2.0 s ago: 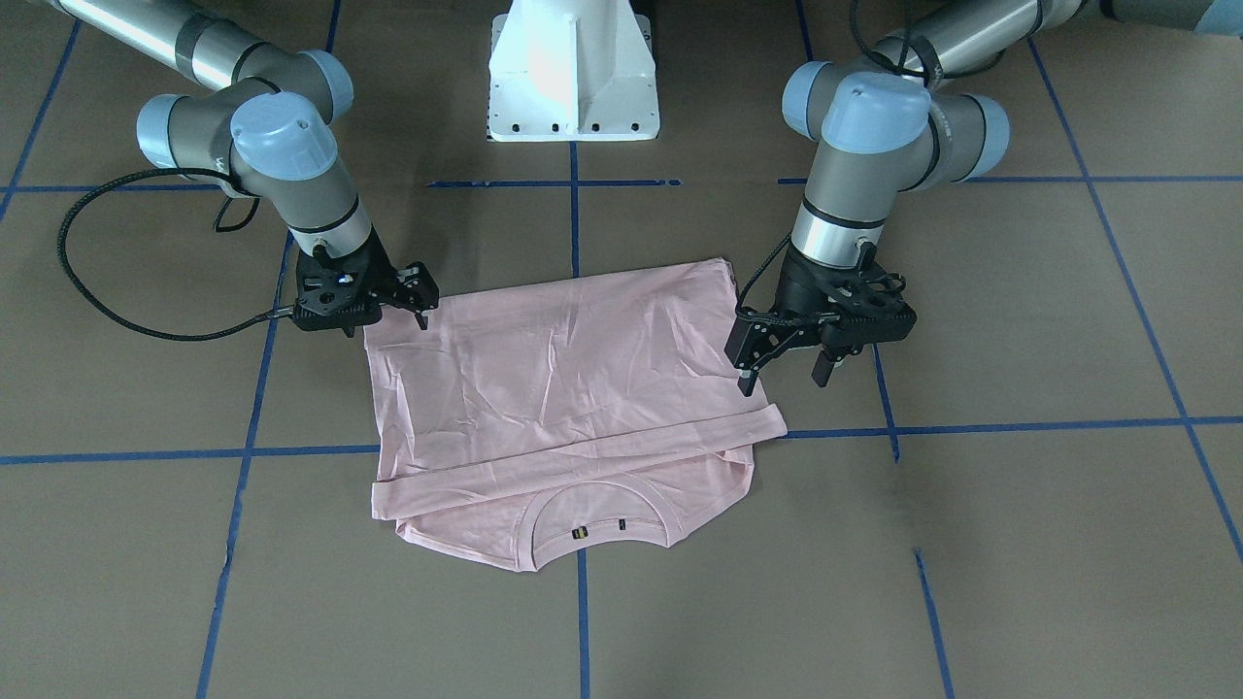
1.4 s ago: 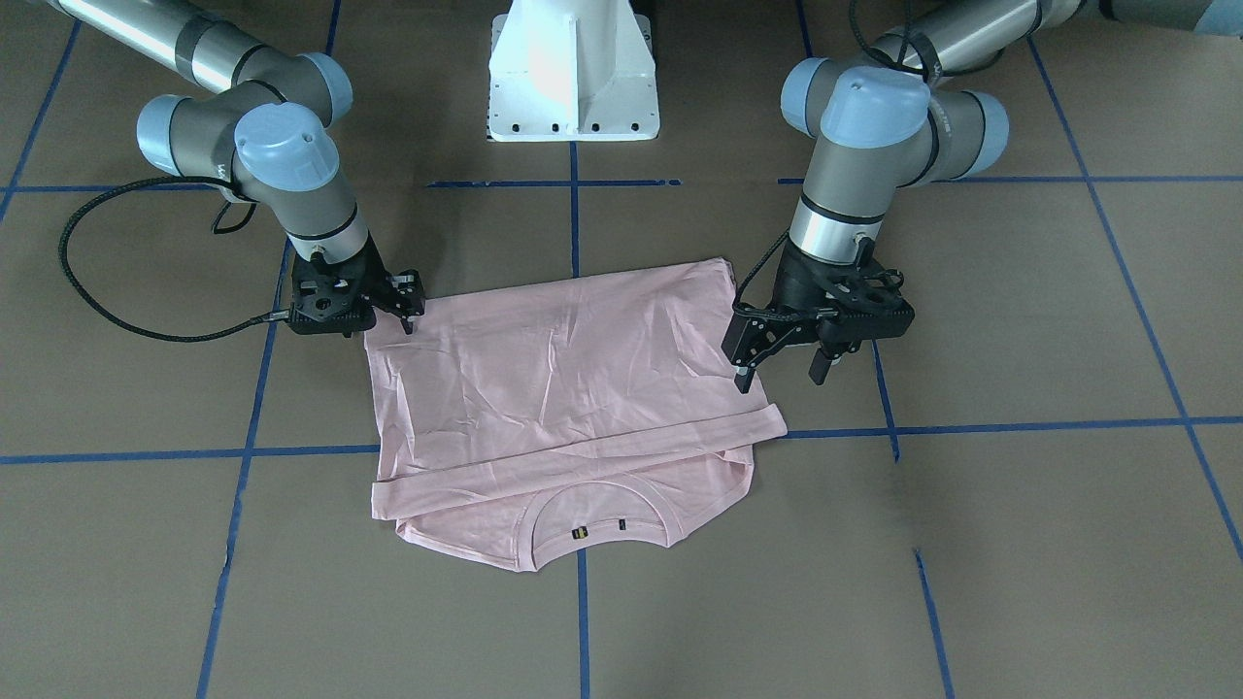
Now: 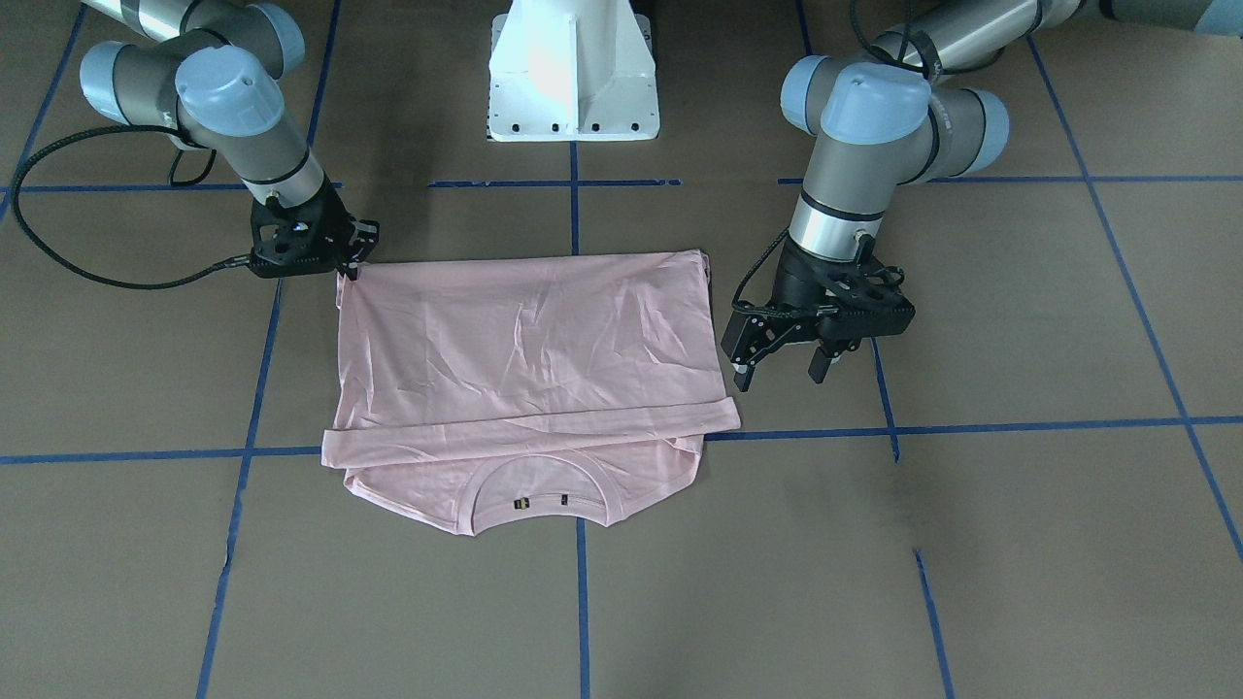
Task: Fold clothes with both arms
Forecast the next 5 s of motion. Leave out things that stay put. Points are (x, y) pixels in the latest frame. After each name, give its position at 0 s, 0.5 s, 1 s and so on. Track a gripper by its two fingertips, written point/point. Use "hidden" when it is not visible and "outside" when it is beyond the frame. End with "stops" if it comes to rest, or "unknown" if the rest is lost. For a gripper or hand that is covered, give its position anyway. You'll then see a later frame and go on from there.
pink shirt: (526, 382) (504, 350) (481, 317) (458, 285) (458, 285) (458, 285) (458, 285) (458, 285) (459, 287) (461, 290) (482, 304)
robot's left gripper: (812, 381)/(743, 388) (808, 378)/(739, 383) (783, 353)/(714, 356) (706, 264)/(647, 273) (686, 241)/(631, 256) (690, 246)/(636, 262) (690, 245)/(638, 261) (688, 247)/(639, 263) (672, 254)/(651, 260) (660, 255)/(659, 256) (687, 296)/(686, 296)
robot's right gripper: (355, 277)/(354, 277) (355, 166)/(355, 166) (396, 101)/(371, 105) (414, 122)/(353, 132) (405, 147)/(342, 157) (402, 153)/(338, 162) stops

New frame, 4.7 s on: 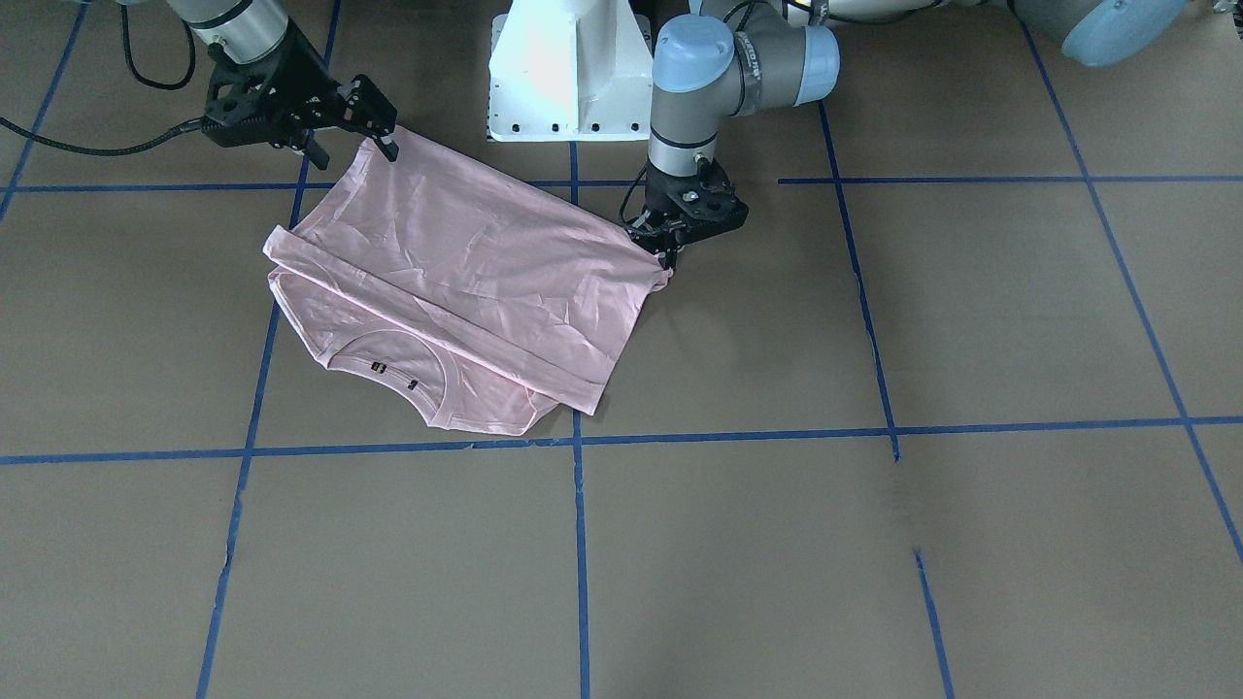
pink shirt: (462, 291) (499, 316) (526, 344) (546, 374) (566, 404) stops
robot's left gripper: (667, 266)/(666, 267) (700, 336)/(698, 336) (718, 460)/(717, 461) (708, 534)/(706, 535) (715, 553)/(695, 558) (738, 517)/(667, 530) (762, 348)/(698, 363) (708, 227)/(657, 250) (692, 201)/(644, 228) (679, 213)/(632, 240) (681, 216)/(637, 241)
robot's right gripper: (394, 156)/(330, 165) (394, 157)/(329, 166) (390, 161)/(325, 169) (388, 163)/(323, 171) (387, 164)/(322, 172) (375, 175)/(309, 182) (364, 187)/(298, 192) stops

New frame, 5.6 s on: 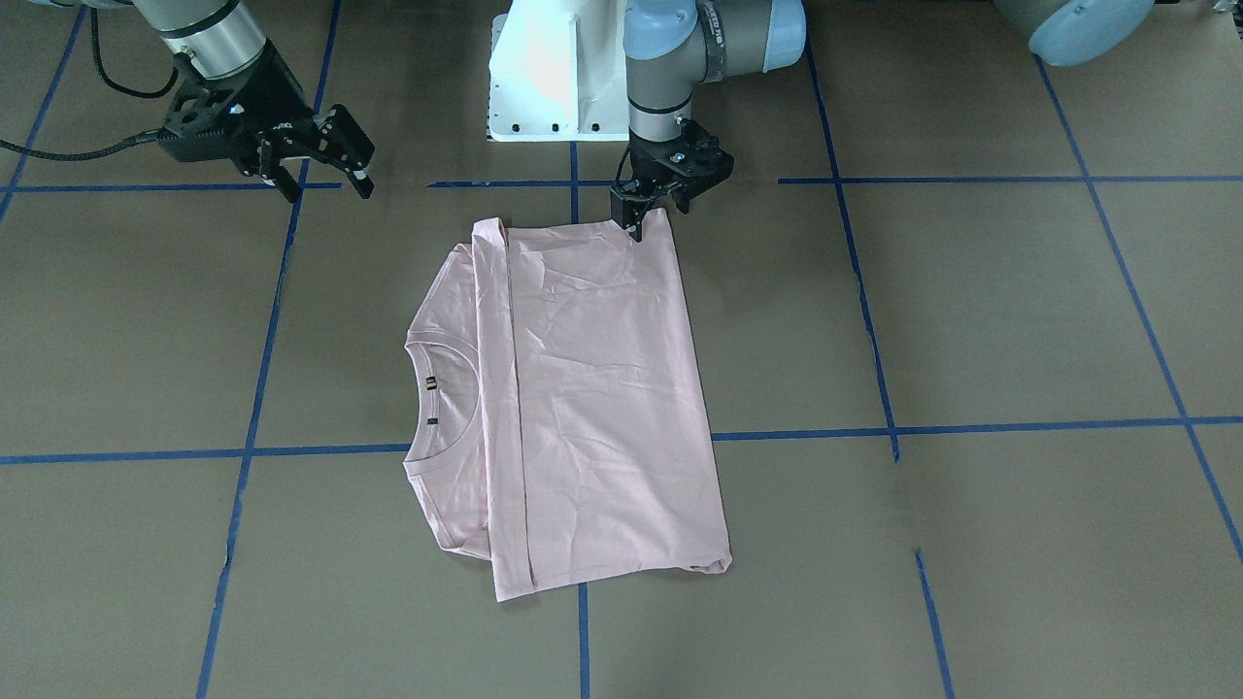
robot's left gripper: (681, 214)/(637, 239) (674, 218)/(640, 237) (657, 224)/(651, 228) (654, 224)/(654, 224) (667, 225)/(667, 226) (662, 218)/(661, 218) stops
robot's right gripper: (368, 194)/(301, 199) (368, 195)/(301, 200) (368, 195)/(301, 200) (374, 200)/(308, 204) (439, 233)/(377, 223) (467, 238)/(404, 220) (475, 244)/(414, 224) (492, 237)/(434, 216) (510, 248)/(455, 230) (507, 253)/(452, 235) (497, 254)/(459, 242)

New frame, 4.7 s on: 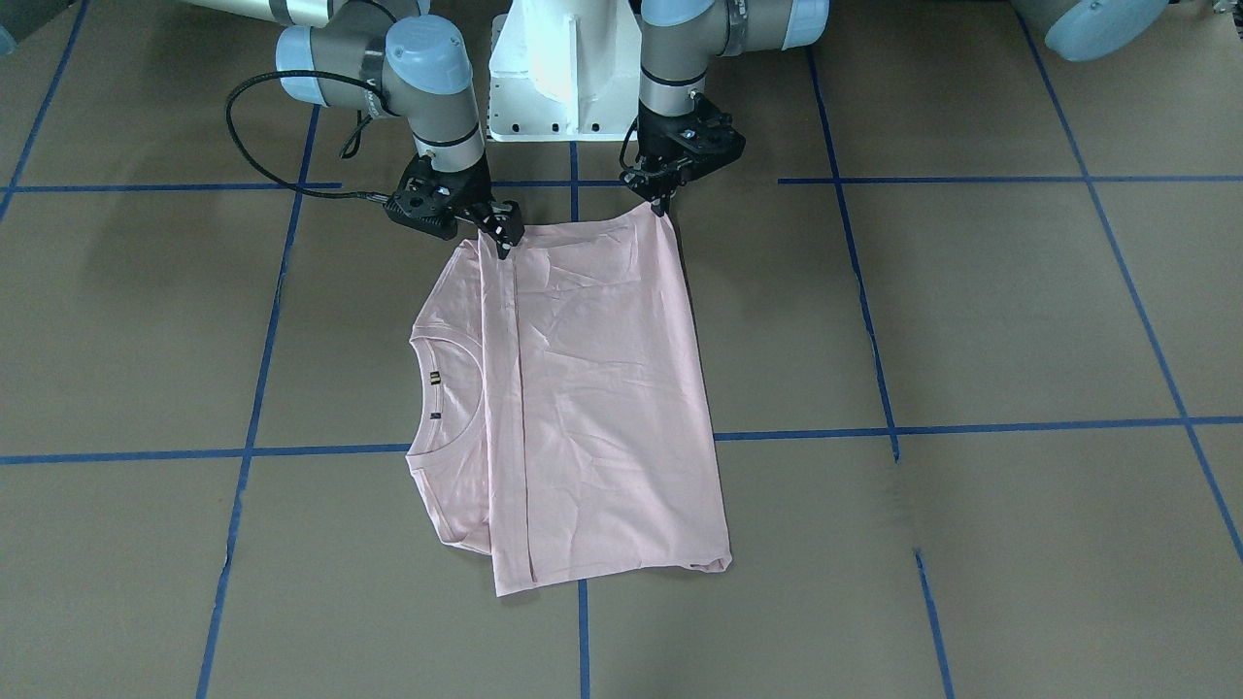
pink shirt: (569, 402) (567, 399) (565, 395) (566, 383) (567, 370) (568, 355) (569, 340) (570, 346) (572, 375) (571, 399) (565, 415)
robot's left gripper: (660, 214)/(659, 214) (660, 215)/(659, 215) (659, 213)/(658, 213) (660, 211)/(659, 211) (665, 175)/(665, 175) (665, 140)/(665, 140) (671, 161)/(670, 161) (672, 209)/(671, 209) (678, 287)/(677, 287) (711, 411)/(710, 411) (743, 455)/(710, 471)
robot's right gripper: (504, 254)/(451, 237) (488, 253)/(470, 247) (483, 246)/(481, 246) (484, 242)/(482, 241) (479, 208)/(477, 208) (491, 164)/(489, 164) (485, 189)/(483, 189) (491, 238)/(489, 237) (490, 304)/(488, 303) (484, 454)/(482, 453) (502, 523)/(471, 507)

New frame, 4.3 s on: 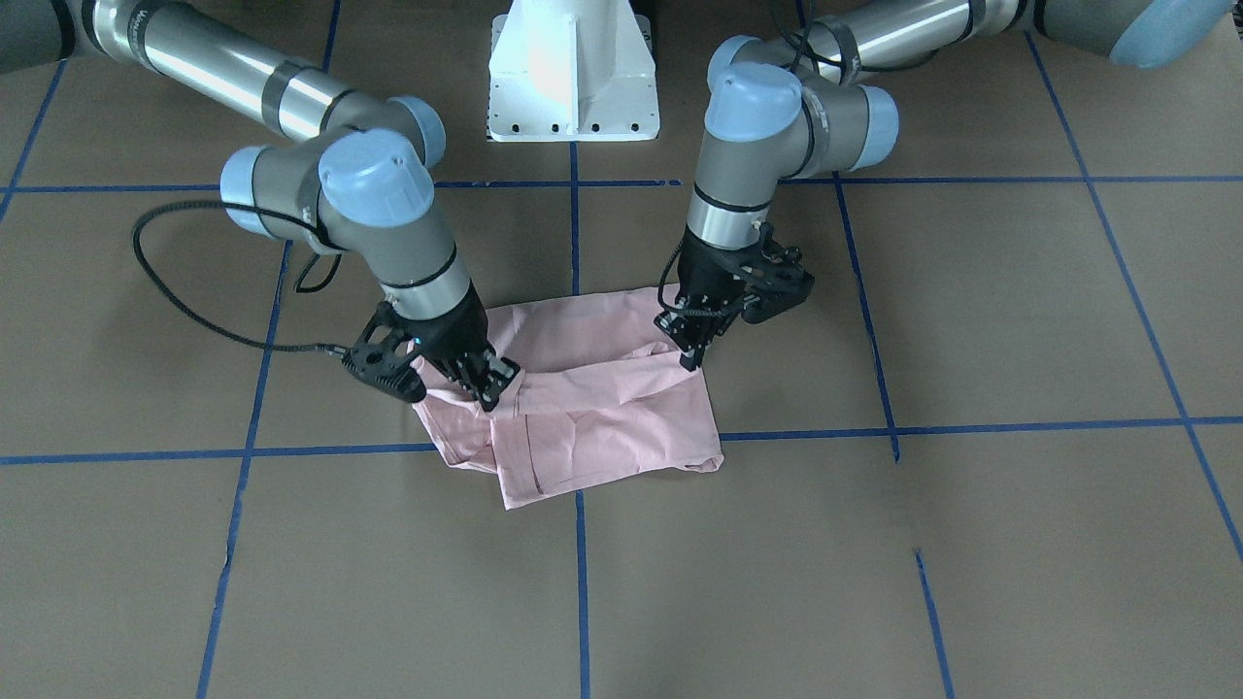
pink shirt: (573, 394) (567, 410) (561, 425) (555, 441) stops
robot's left gripper: (691, 369)/(690, 369) (733, 457)/(719, 463) (759, 444)/(702, 468) (876, 458)/(809, 473) (1174, 431)/(1090, 429) outside outside outside outside stops
robot's right gripper: (492, 405)/(490, 404) (497, 510)/(478, 501) (493, 549)/(432, 518) (353, 594)/(271, 569) (41, 511)/outside outside outside outside outside outside outside

